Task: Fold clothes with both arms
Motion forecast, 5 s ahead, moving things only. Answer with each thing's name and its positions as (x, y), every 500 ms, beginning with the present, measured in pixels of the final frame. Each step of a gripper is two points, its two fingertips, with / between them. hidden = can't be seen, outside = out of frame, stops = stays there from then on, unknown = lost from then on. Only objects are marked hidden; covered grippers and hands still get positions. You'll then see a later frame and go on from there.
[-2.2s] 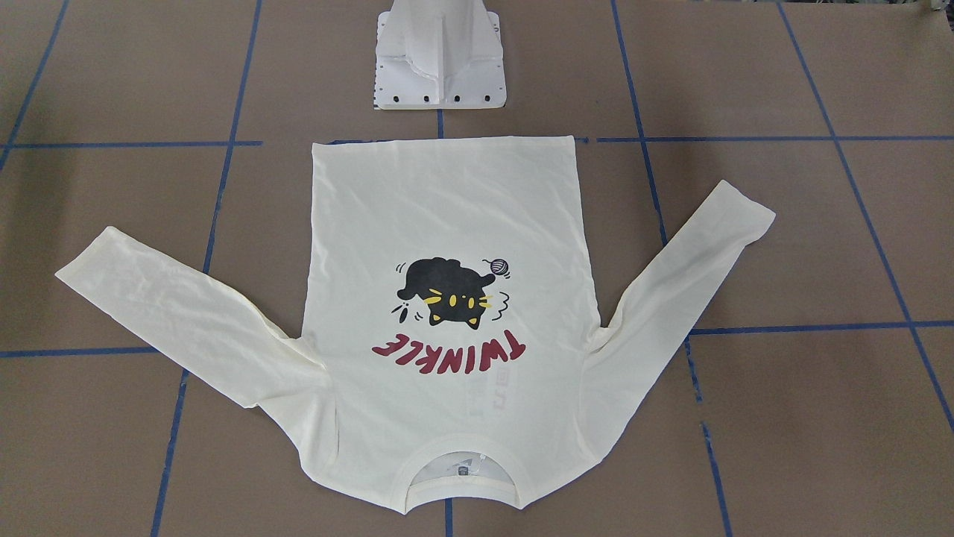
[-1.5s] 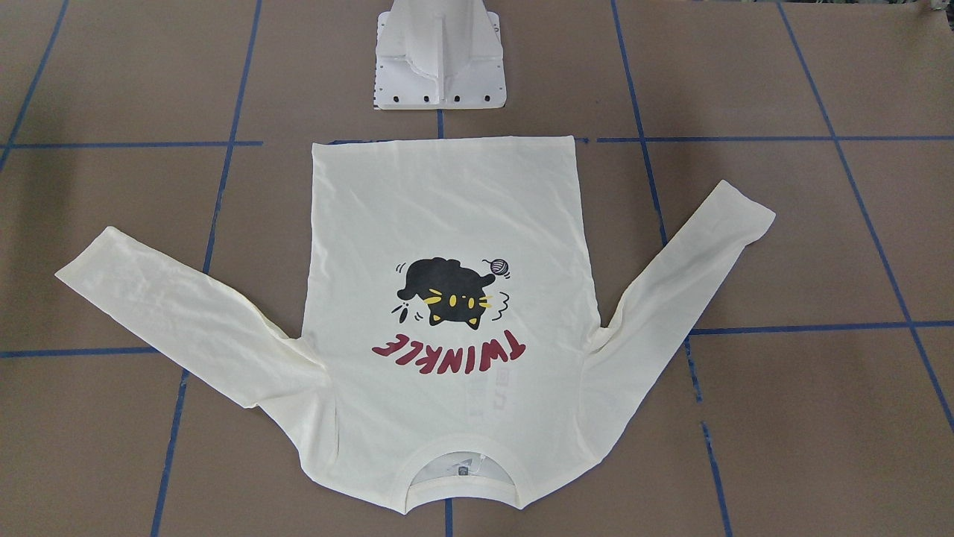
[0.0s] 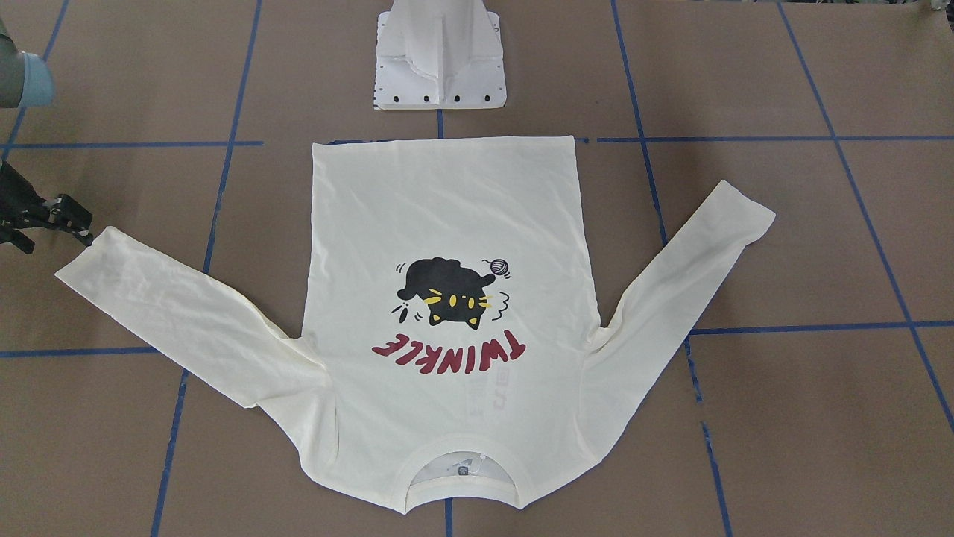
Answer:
robot's right gripper: (90, 244)/(35, 250) (112, 240)/(60, 249) (118, 241)/(67, 249) (116, 248)/(66, 256) (110, 246)/(58, 254) (108, 246)/(57, 253) (103, 250)/(67, 255) (100, 253)/(74, 256) (92, 249)/(91, 249) (102, 248)/(102, 248) (177, 276)/(177, 276)

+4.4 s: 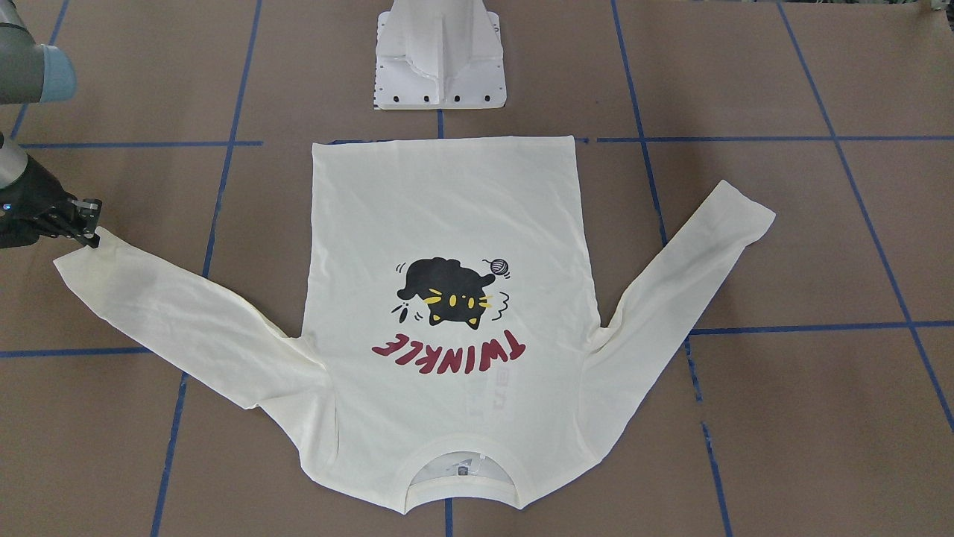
white long-sleeve cat shirt: (441, 322) (451, 323) (461, 324) (469, 322) (477, 321) stops
robot's left gripper: outside outside outside outside outside outside outside outside outside (944, 220)/(899, 222) (856, 201)/(820, 212)
robot's right gripper: (96, 245)/(96, 245) (150, 266)/(149, 266) (262, 315)/(262, 315) (431, 362)/(430, 362) (556, 346)/(555, 346) (586, 336)/(586, 336) (621, 311)/(610, 316) (651, 283)/(597, 306) (617, 277)/(557, 291) (499, 285)/(438, 285) (320, 290)/(256, 295)

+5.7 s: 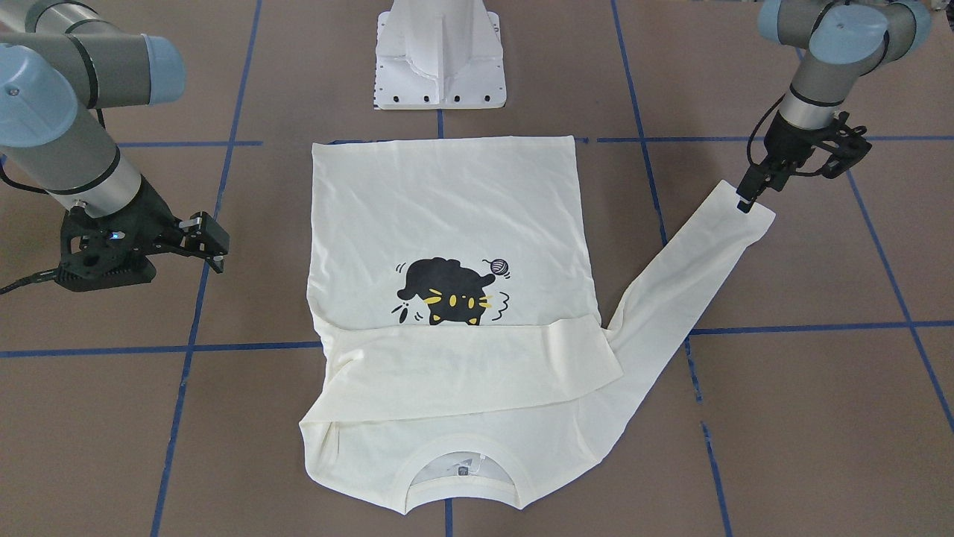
robot's left gripper: (775, 193)/(744, 212) (772, 195)/(742, 216) (771, 194)/(741, 215) (761, 192)/(731, 213) (756, 194)/(732, 212) (753, 196)/(733, 211) (748, 201)/(736, 209) (743, 203)/(739, 206) (732, 200)/(731, 200) (720, 231)/(719, 232) (662, 315)/(660, 316)
robot's right gripper: (219, 269)/(154, 278) (219, 266)/(154, 276) (219, 265)/(154, 275) (220, 265)/(154, 274) (224, 260)/(158, 270) (225, 260)/(160, 270) (225, 260)/(160, 270) (224, 260)/(159, 270) (218, 257)/(153, 267) (177, 238)/(112, 244) (147, 222)/(82, 225)

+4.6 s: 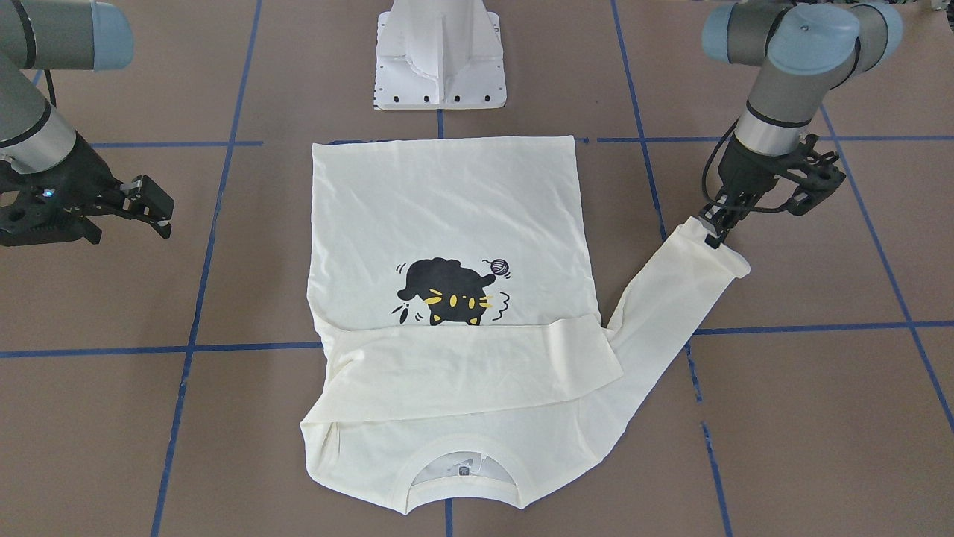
white long-sleeve cat shirt: (477, 324) (467, 324) (460, 324) stops
robot's left gripper: (713, 247)/(712, 248) (629, 335)/(627, 336) (460, 355)/(458, 355) (416, 372)/(414, 373) (375, 362)/(363, 365) (390, 346)/(339, 354) (458, 311)/(403, 314) (555, 256)/(501, 255) (595, 215)/(544, 211) (595, 208)/(543, 203) (593, 207)/(541, 202)
robot's right gripper: (167, 234)/(102, 239) (143, 219)/(79, 222) (141, 218)/(76, 221) (141, 219)/(77, 221) (143, 220)/(78, 222) (144, 220)/(80, 223) (192, 219)/(134, 220) (273, 197)/(222, 194) (334, 163)/(288, 162) (346, 152)/(302, 151) (343, 155)/(300, 153)

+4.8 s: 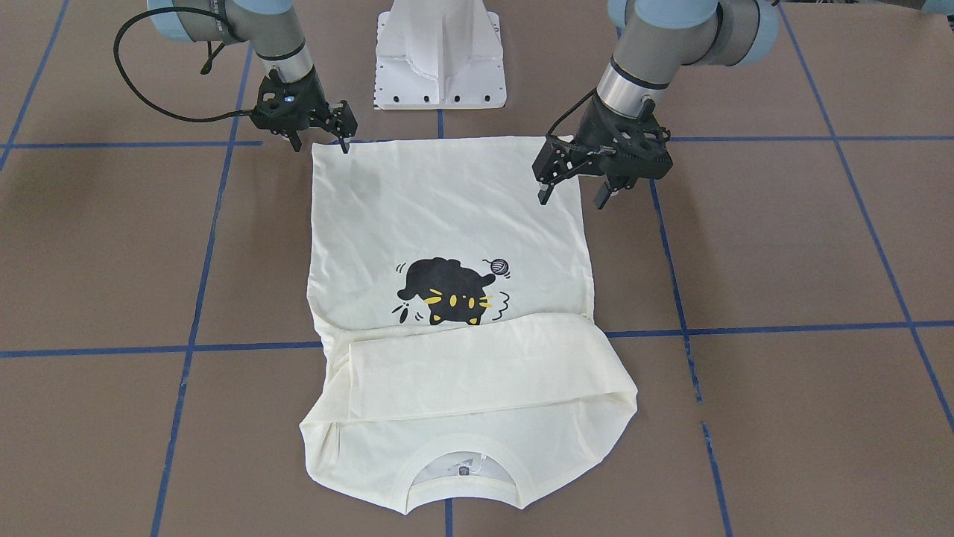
robot's left gripper: (594, 208)/(543, 203) (594, 207)/(542, 202) (595, 207)/(543, 201) (605, 205)/(555, 202) (611, 165)/(569, 171) (590, 143)/(553, 153) (587, 143)/(553, 154) (584, 144)/(555, 154) (577, 146)/(559, 152) (565, 141)/(564, 142) (567, 133)/(566, 133)
robot's right gripper: (345, 153)/(301, 152) (339, 158)/(305, 156) (326, 160)/(320, 159) (327, 155)/(326, 155) (331, 147)/(329, 148) (332, 148)/(331, 148) (330, 151)/(329, 151) (330, 152)/(328, 152) (331, 149)/(329, 149) stops

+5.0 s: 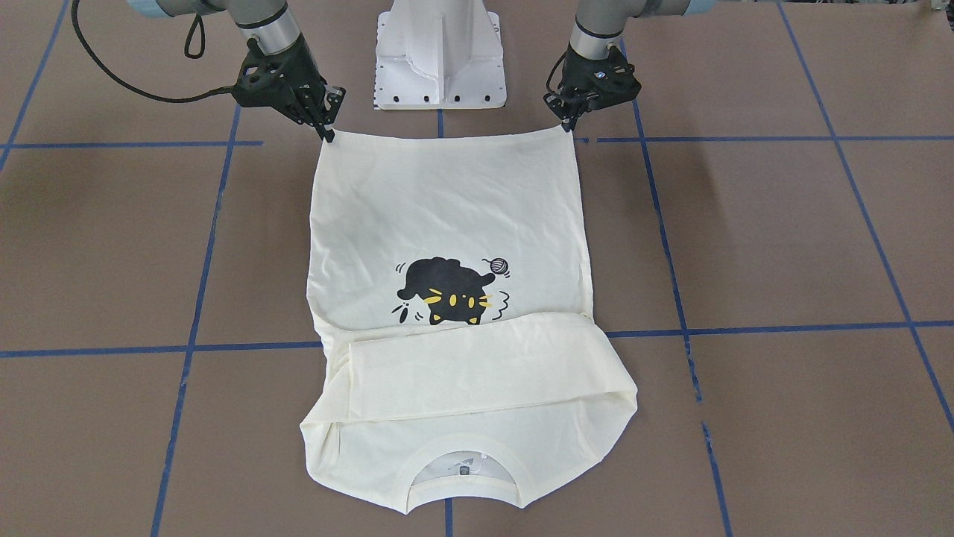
white long-sleeve cat shirt: (458, 322) (452, 270) (448, 224) (452, 243) (457, 262) (460, 279) (459, 285) stops
robot's left gripper: (567, 131)/(567, 131) (569, 85)/(567, 85) (552, 33)/(550, 33) (557, 34)/(556, 34) (585, 80)/(583, 80) (596, 173)/(595, 173) (627, 240)/(625, 241) (625, 294)/(623, 294) (630, 307)/(629, 308) (624, 308)/(623, 308) (621, 310)/(618, 311)
robot's right gripper: (330, 141)/(329, 142) (311, 106)/(310, 106) (301, 55)/(300, 55) (311, 75)/(309, 75) (295, 159)/(293, 159) (304, 228)/(302, 228) (314, 294)/(313, 294) (315, 341)/(314, 341) (311, 355)/(309, 355) (313, 354)/(312, 354) (325, 353)/(306, 349)

